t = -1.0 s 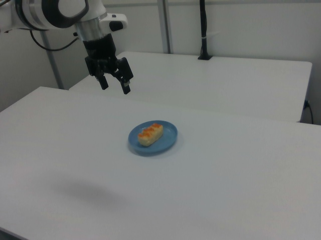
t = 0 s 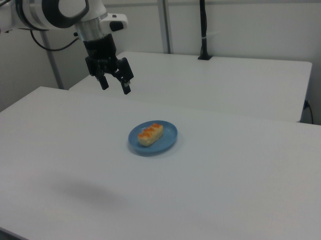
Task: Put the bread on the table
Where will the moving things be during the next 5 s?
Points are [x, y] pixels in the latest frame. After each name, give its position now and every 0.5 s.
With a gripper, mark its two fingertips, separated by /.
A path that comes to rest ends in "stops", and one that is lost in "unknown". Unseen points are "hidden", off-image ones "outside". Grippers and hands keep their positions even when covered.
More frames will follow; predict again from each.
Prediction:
golden bread roll: [150, 134] [150, 134] [150, 134] [150, 134] [150, 134] [150, 134] [150, 134] [154, 132] [161, 128] [169, 123] [184, 135]
gripper: [127, 92]/[106, 89] [127, 93]/[106, 89] [127, 93]/[106, 89] [129, 102]/[109, 98] [147, 112]/[127, 110] [158, 130]/[141, 125] [158, 134]/[143, 128] [153, 138]/[139, 133] [147, 136]/[144, 135] [155, 124]/[153, 123] [194, 136]/[192, 136]

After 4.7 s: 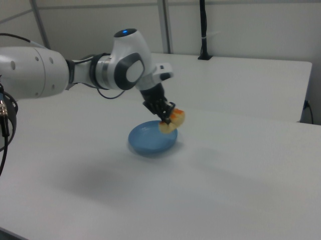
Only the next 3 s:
golden bread roll: [172, 121] [191, 143] [211, 165] [215, 169] stops
gripper: [168, 123]/[166, 123] [204, 146]/[202, 146] [212, 170]/[210, 170] [222, 170]/[207, 170] [224, 153]/[198, 151] [171, 113]/[150, 106] [125, 93]/[105, 88]

